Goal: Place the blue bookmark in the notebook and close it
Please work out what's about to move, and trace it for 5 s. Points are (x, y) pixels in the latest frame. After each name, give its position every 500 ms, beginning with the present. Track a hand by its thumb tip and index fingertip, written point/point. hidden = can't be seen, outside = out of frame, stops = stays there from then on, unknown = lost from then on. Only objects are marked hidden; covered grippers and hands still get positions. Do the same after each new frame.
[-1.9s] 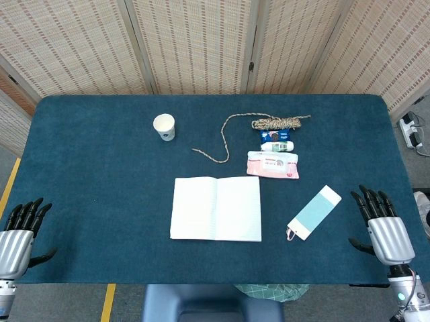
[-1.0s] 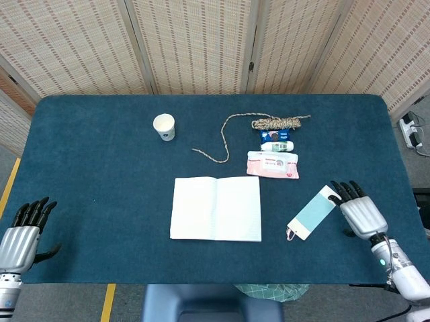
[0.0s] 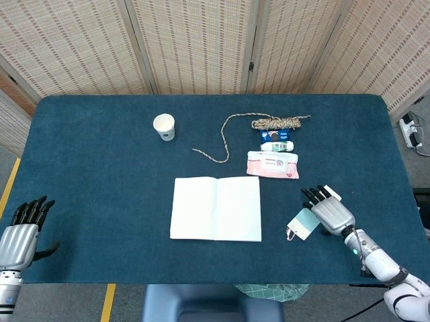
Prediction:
blue bookmark with pink tassel: (314, 213) (314, 213) (314, 213) (312, 211) (296, 207) (265, 211) (244, 220) (243, 215) (234, 210) (233, 208) (233, 207)
right robot hand: (320, 230)/(303, 205) (316, 230)/(299, 205) (313, 230)/(297, 206) (310, 228)/(296, 205) (296, 227)/(281, 204) (265, 230)/(248, 214) (243, 234)/(227, 228) (242, 230)/(226, 225) (235, 226)/(219, 222) stops

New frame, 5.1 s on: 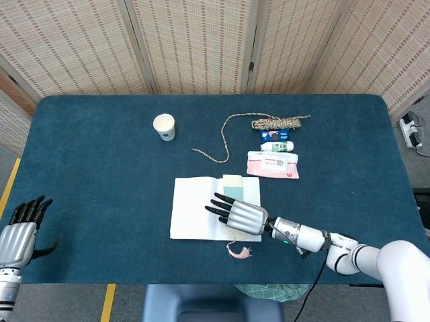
left robot hand: (58, 240)/(53, 199) (58, 241)/(54, 200) (60, 242)/(56, 201) (76, 250)/(78, 208) (114, 260)/(124, 225) (143, 259)/(154, 236) (162, 254)/(171, 234) (178, 248)/(185, 229) (187, 243)/(194, 225) (187, 238)/(193, 219) (183, 231)/(189, 211)
right robot hand: (234, 223)/(219, 219) (236, 222)/(218, 214) (257, 223)/(238, 202) (332, 228)/(330, 183) (353, 236)/(359, 189) (353, 233)/(358, 186) (354, 233)/(359, 186) (356, 232)/(363, 185) (359, 231)/(367, 183) stops

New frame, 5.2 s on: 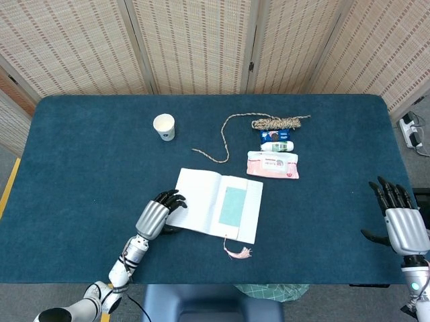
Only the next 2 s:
notebook with yellow cover: (215, 205) (218, 202) (224, 201) (234, 205) (236, 208)
left robot hand: (181, 229)/(187, 207) (182, 221)/(190, 197) (190, 219)/(197, 194) (211, 230)/(218, 210) (222, 245)/(232, 225)

